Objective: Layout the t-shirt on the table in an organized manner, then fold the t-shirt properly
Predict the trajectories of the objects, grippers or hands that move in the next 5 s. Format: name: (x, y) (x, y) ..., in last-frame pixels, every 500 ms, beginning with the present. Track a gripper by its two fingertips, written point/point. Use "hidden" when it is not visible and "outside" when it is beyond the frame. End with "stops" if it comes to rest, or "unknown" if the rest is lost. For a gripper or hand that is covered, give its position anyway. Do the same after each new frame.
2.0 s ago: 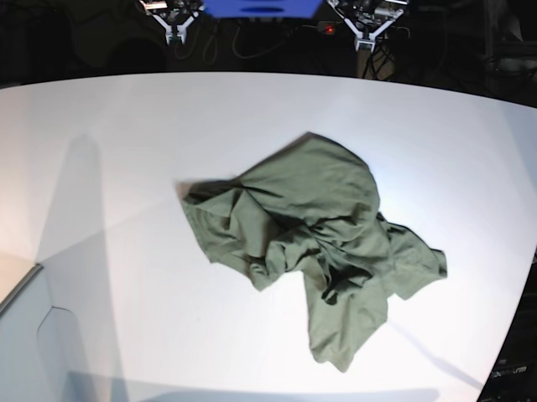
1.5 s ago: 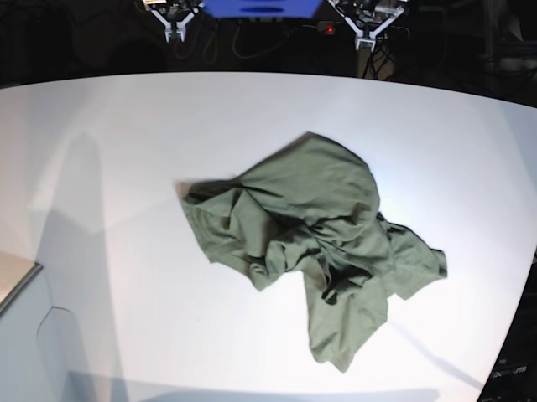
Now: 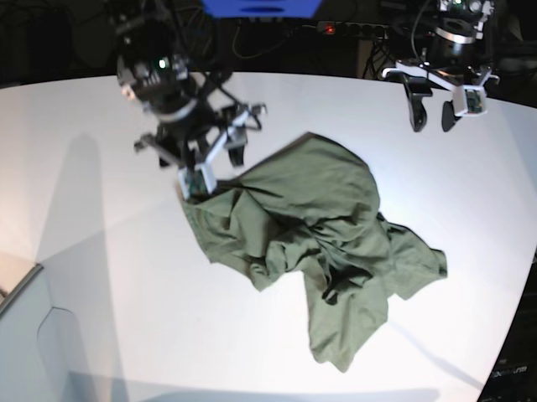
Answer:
green t-shirt: (319, 239) (319, 239) (317, 234) (305, 224) (302, 221) (282, 214) (282, 213) (281, 213) (284, 214) (331, 214) (340, 172)
robot's left gripper: (443, 124)/(417, 124) (443, 116)/(410, 116) (443, 119)/(410, 119) (446, 139)/(413, 139) (441, 150)/(408, 151) (463, 180)/(435, 190) (453, 232)/(429, 245) (442, 248)/(420, 263) (445, 256)/(444, 257) (514, 187)/(513, 188) (518, 118)/(518, 118)
robot's right gripper: (237, 162)/(207, 169) (229, 214)/(201, 221) (201, 177)/(199, 177) (179, 128)/(176, 128) (175, 113)/(173, 113) (142, 121)/(140, 122) (143, 121)/(141, 121) (145, 110)/(143, 110) (144, 120)/(142, 120) (106, 174)/(104, 174) (117, 169)/(115, 169)

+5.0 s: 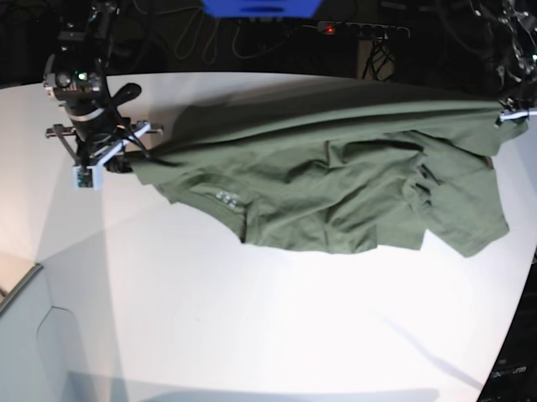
green t-shirt: (340, 172) (347, 216) (317, 300) (293, 340) (290, 324) (306, 297) (302, 300) (289, 278) stops
robot's left gripper: (518, 118)/(518, 118) outside outside outside outside outside (511, 372)/(510, 373) (499, 360)/(489, 373) (487, 233)/(472, 247) (488, 184)/(460, 207) (479, 190)/(464, 203)
robot's right gripper: (117, 169)/(115, 169) (112, 241)/(109, 241) (60, 370)/(57, 369) outside outside outside outside outside (151, 327)/(123, 321) (148, 272)/(119, 268) (154, 235)/(125, 232)

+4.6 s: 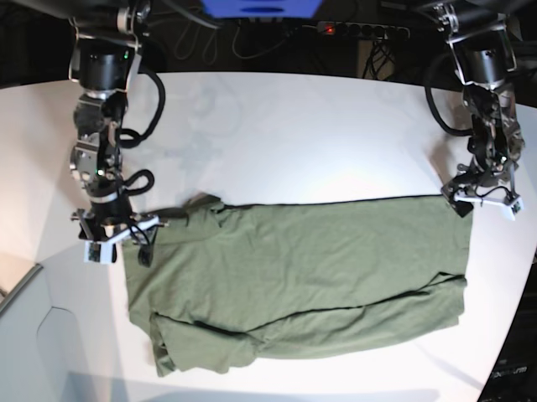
green t-shirt: (289, 278) (289, 278) (289, 278) (289, 278) (292, 295) (295, 313) (296, 337) (289, 389) (281, 373) (281, 265) (282, 226)
robot's left gripper: (487, 184)/(459, 207) (479, 192)/(463, 205) (467, 204)/(463, 208) (467, 204)/(466, 204) (472, 201)/(471, 202) (515, 248)/(514, 249) (492, 398)/(491, 399) outside (509, 374)/(508, 375) (498, 193)/(498, 194) (506, 147)/(506, 148)
robot's right gripper: (147, 265)/(118, 261) (156, 226)/(126, 223) (157, 213)/(127, 210) (149, 233)/(121, 229) (160, 219)/(158, 219) (128, 283)/(126, 283) outside outside (84, 398)/(81, 399) (92, 219)/(90, 220) (103, 153)/(101, 153)

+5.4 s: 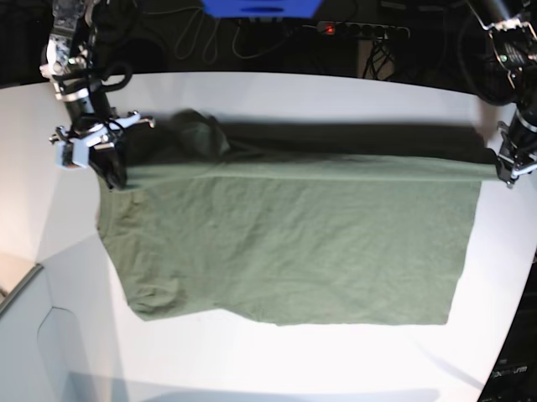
green t-shirt: (285, 234) (287, 229) (287, 229) (287, 229) (287, 229) (287, 229) (287, 229) (292, 226) (294, 224) (294, 227) (292, 236)
robot's left gripper: (508, 175)/(507, 176) (493, 199)/(492, 200) (497, 192)/(487, 223) (494, 141)/(481, 172) (491, 151)/(479, 169) (478, 168)/(461, 182) (470, 171)/(469, 171) (478, 171)/(477, 171) (477, 169)/(477, 170) (478, 168)/(478, 168) (498, 225)/(498, 226)
robot's right gripper: (121, 186)/(119, 186) (140, 218)/(138, 218) (148, 205)/(122, 210) (140, 174)/(109, 179) (139, 165)/(109, 170) (139, 162)/(109, 167) (105, 161)/(76, 162) (113, 150)/(84, 151) (125, 150)/(96, 152) (119, 148)/(116, 149) (95, 216)/(92, 217)

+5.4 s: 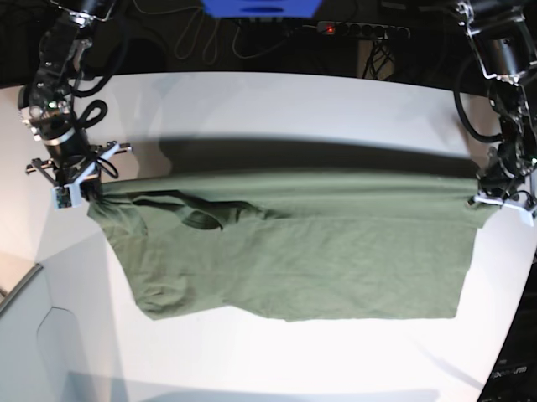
green t-shirt: (290, 243) (292, 248) (294, 214) (297, 189) (299, 174) stops
robot's left gripper: (489, 195)/(488, 195) (493, 206)/(492, 206) (494, 164)/(493, 164) (491, 123)/(491, 123) (495, 111)/(494, 111) (517, 107)/(496, 123) (535, 166)/(515, 188) (510, 245)/(475, 266) (488, 224)/(453, 241) (496, 226)/(461, 244) (487, 220)/(461, 234)
robot's right gripper: (97, 198)/(95, 198) (94, 203)/(91, 204) (108, 138)/(105, 138) (113, 102)/(110, 102) (118, 86)/(115, 86) (88, 99)/(63, 97) (111, 173)/(84, 174) (133, 237)/(110, 237) (129, 235)/(106, 233) (139, 234)/(116, 232) (153, 228)/(135, 229)

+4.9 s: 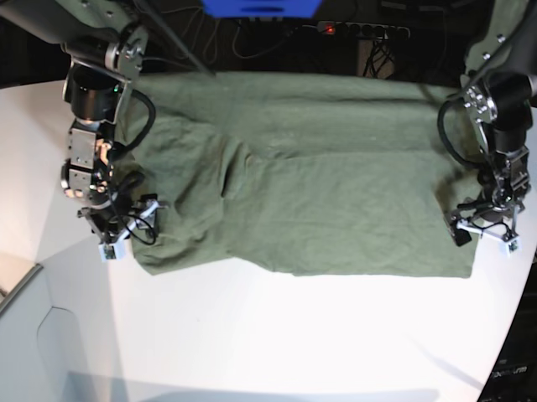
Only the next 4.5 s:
green t-shirt: (299, 174) (299, 174) (302, 172) (304, 163) (301, 157) (297, 151) stops
robot's left gripper: (491, 218)/(457, 236) (474, 226)/(473, 227) (485, 223)/(484, 223) (507, 229)/(506, 230) (503, 206)/(502, 206) (480, 187)/(480, 187) (520, 163)/(505, 181) (501, 218)/(479, 233) (485, 214)/(464, 228) (468, 218)/(467, 219)
robot's right gripper: (156, 228)/(133, 230) (144, 228)/(142, 228) (121, 245)/(120, 245) (125, 232)/(123, 232) (120, 190)/(118, 190) (125, 159)/(123, 159) (118, 172)/(93, 173) (122, 222)/(97, 222) (127, 221)/(102, 221) (128, 239)/(103, 239)

